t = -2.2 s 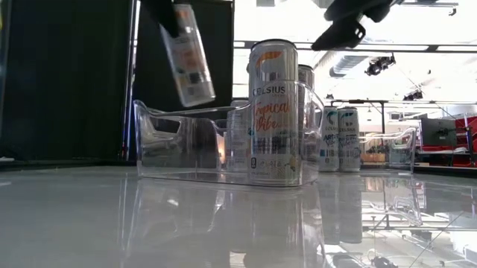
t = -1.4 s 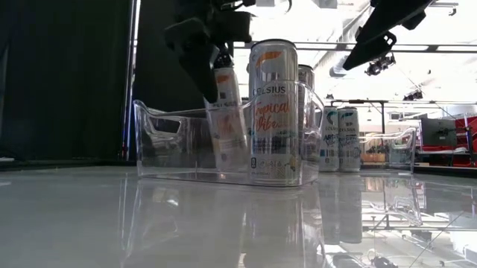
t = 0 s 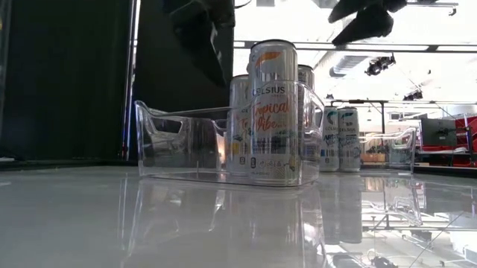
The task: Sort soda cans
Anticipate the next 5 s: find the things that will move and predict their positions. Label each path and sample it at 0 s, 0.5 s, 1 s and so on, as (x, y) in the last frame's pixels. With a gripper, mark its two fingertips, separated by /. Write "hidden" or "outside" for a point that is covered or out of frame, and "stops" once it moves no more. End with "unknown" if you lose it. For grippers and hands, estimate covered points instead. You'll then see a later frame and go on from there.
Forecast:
Celsius Tropical Vibe can: hidden hidden hidden hidden hidden hidden hidden hidden hidden (216, 8) (210, 46)
left gripper: (225, 89)/(216, 85) (218, 62)/(221, 51) (220, 54)/(223, 41) (220, 50)/(224, 35) (220, 51)/(224, 37) (219, 52)/(224, 38) (219, 53)/(224, 39) (210, 47)/(214, 33) (180, 39)/(183, 25) (150, 43)/(149, 27) (137, 46)/(136, 32)
right gripper: (332, 43)/(328, 20) (380, 31)/(386, 7) outside outside outside outside outside outside outside outside (222, 13)/(235, 21)

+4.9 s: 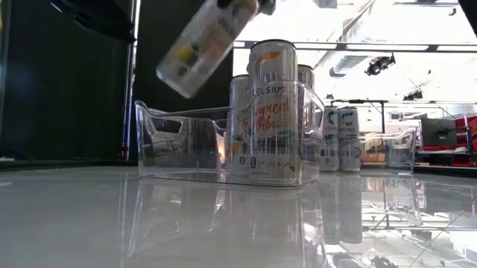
Celsius Tropical Vibe can: (209, 40) (213, 70) (216, 100) (212, 107) (213, 106) (216, 106) (220, 109) (224, 112) (228, 115) stops
left gripper: (135, 42)/(133, 28) (145, 64)/(147, 50) (156, 87)/(161, 73) (171, 97)/(178, 82) (182, 107)/(188, 97) (192, 114)/(198, 108) (190, 116)/(196, 109) (188, 117)/(194, 111) (186, 119)/(192, 112) (194, 118)/(199, 111) (204, 117)/(209, 110)
right gripper: (221, 7)/(235, 16) (225, 38)/(237, 41) (229, 68)/(240, 66) (225, 75)/(237, 73) (226, 73)/(237, 71) (230, 73)/(240, 71) (226, 63)/(235, 64) (222, 53)/(231, 56) (218, 42)/(226, 48) (247, 35)/(249, 33) (264, 22)/(264, 27)

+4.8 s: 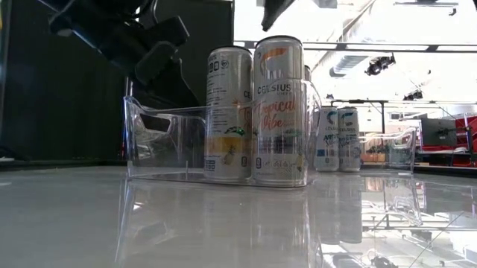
Celsius Tropical Vibe can: hidden hidden hidden hidden hidden hidden hidden hidden (213, 125) (199, 127) (200, 130)
Celsius Tropical Vibe can: (228, 115) (228, 115) (229, 115) (230, 115) (230, 115) (230, 115) (223, 117) (210, 119) (168, 122) (158, 126) (163, 129)
Celsius Tropical Vibe can: (278, 111) (278, 111) (278, 112) (277, 112) (277, 112) (277, 112) (266, 113) (246, 114) (178, 114) (151, 118) (158, 123)
Celsius Tropical Vibe can: (294, 122) (294, 122) (294, 122) (297, 122) (297, 122) (297, 122) (292, 122) (282, 122) (234, 120) (207, 121) (208, 125)
clear plastic bin: (223, 141) (223, 141) (225, 141) (229, 141) (230, 141) (230, 141) (228, 141) (224, 141) (195, 139) (177, 138) (180, 140)
left gripper: (198, 118)/(203, 110) (212, 116)/(218, 109) (230, 123)/(233, 115) (240, 124)/(244, 117) (200, 116)/(203, 109) (146, 107)/(149, 100) (131, 113)/(134, 106) (141, 129)/(145, 123) (114, 131)/(121, 126) (122, 147)/(127, 141) (118, 150)/(124, 145)
right gripper: (265, 31)/(263, 25) (262, 8)/(265, 31) (236, 50)/(243, 60) (272, 30)/(280, 44) (300, 61)/(309, 75) (326, 105)/(336, 117) (326, 129)/(334, 139) (309, 140)/(313, 148) (262, 145)/(269, 154) (234, 149)/(244, 156) (235, 143)/(244, 148)

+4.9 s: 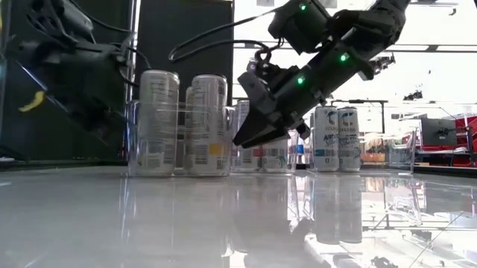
Celsius Tropical Vibe can: (163, 129) (163, 129) (163, 129) (162, 130) (165, 132) (165, 132) (165, 132) (169, 134) (172, 136) stops
Celsius Tropical Vibe can: (158, 123) (157, 123) (154, 123) (151, 124) (153, 127) (153, 127) (154, 127) (158, 129) (162, 132) stops
Celsius Tropical Vibe can: (208, 125) (208, 125) (205, 125) (201, 125) (200, 127) (200, 127) (201, 127) (201, 130) stops
left gripper: (124, 151)/(129, 145) (97, 148)/(102, 142) (103, 150)/(107, 144) (130, 156)/(133, 150) (126, 154)/(132, 148) (86, 150)/(92, 144) (117, 152)/(121, 146) (149, 162)/(153, 156) (153, 163)/(156, 158) (155, 153)/(158, 149) (157, 139)/(161, 134)
right gripper: (233, 142)/(243, 147) (240, 144)/(249, 150) (236, 147)/(245, 152) (226, 150)/(235, 155) (222, 143)/(231, 148) (244, 130)/(252, 136) (277, 129)/(286, 134) (292, 135)/(301, 140) (306, 127)/(314, 133) (316, 99)/(324, 105) (314, 99)/(324, 103)

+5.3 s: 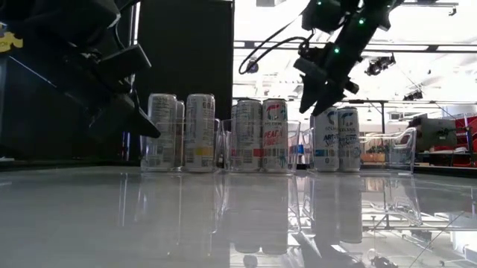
clear plastic bin: (359, 152) (359, 152) (359, 152) (361, 152) (365, 151) (369, 151) (374, 150) (382, 149) stops
Celsius Arctic Vibe can: (326, 138) (326, 138) (326, 138) (328, 138) (332, 137) (335, 135) (341, 134) (349, 131) stops
Celsius Arctic Vibe can: (349, 139) (349, 139) (349, 139) (350, 139) (355, 138) (359, 137) (365, 135) (375, 133) stops
Celsius Arctic Vibe can: (320, 141) (320, 141) (320, 141) (321, 141) (323, 140) (324, 139) (327, 138) (331, 136) stops
left gripper: (157, 138)/(160, 133) (153, 140)/(157, 135) stops
right gripper: (301, 112)/(314, 115) (319, 125)/(326, 125) (336, 138)/(337, 135) (350, 145)/(347, 141) (357, 144)/(354, 139) (364, 142)/(361, 138) (371, 134)/(368, 130) (377, 117)/(374, 112) (355, 88)/(352, 84) (338, 105)/(338, 100) (338, 123)/(338, 118)

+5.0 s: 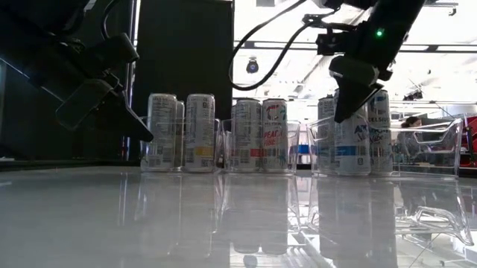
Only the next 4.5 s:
clear plastic bin: (384, 149) (382, 148) (383, 145) (390, 141) (391, 140) (391, 140) (391, 140) (388, 139) (393, 137) (395, 136)
Celsius Arctic Vibe can: (352, 130) (347, 130) (364, 121) (399, 117) (406, 116) (406, 116) (414, 114) (417, 113) (430, 110) (436, 107)
Celsius Arctic Vibe can: (377, 132) (373, 131) (385, 127) hidden hidden hidden hidden hidden (388, 121) (388, 119)
Celsius Arctic Vibe can: (332, 136) (328, 135) (328, 129) (341, 124) (344, 124) (344, 124) (344, 124) (341, 123) (342, 116) (346, 112)
Celsius Arctic Vibe can: hidden hidden hidden (370, 127) (370, 127) (370, 127) (370, 127) (368, 127) hidden (330, 122)
left gripper: (150, 141)/(154, 137) (150, 141)/(154, 137) (151, 141)/(155, 136) (158, 134)/(161, 129) stops
right gripper: (338, 123)/(338, 118) (333, 122)/(334, 117) (363, 111)/(359, 106) (399, 88)/(404, 82) (380, 50)/(352, 44) (348, 61)/(329, 49) (343, 96)/(343, 85) (347, 109)/(345, 103) (379, 99)/(374, 95) (401, 94)/(394, 91)

